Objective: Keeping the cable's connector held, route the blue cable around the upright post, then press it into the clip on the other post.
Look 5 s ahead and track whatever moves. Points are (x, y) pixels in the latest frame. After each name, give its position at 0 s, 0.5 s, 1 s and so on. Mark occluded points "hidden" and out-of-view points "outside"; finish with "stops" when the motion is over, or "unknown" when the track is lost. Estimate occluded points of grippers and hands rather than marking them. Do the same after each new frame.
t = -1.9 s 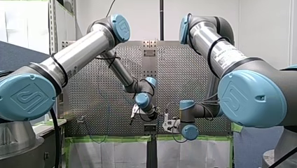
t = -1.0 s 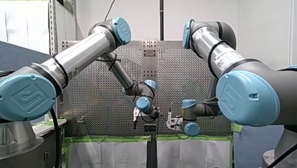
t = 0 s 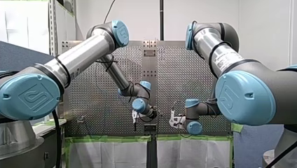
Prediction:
robot's right gripper: (182, 118) (183, 119) (184, 117) (186, 115) (190, 114) (190, 114) stops

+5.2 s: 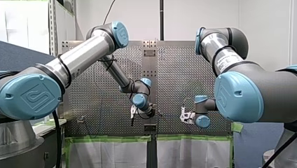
robot's left gripper: (154, 114) (154, 118) (158, 114) (159, 114) (159, 113) (162, 106) (154, 100) (148, 94) (142, 87) (136, 80) (135, 80)

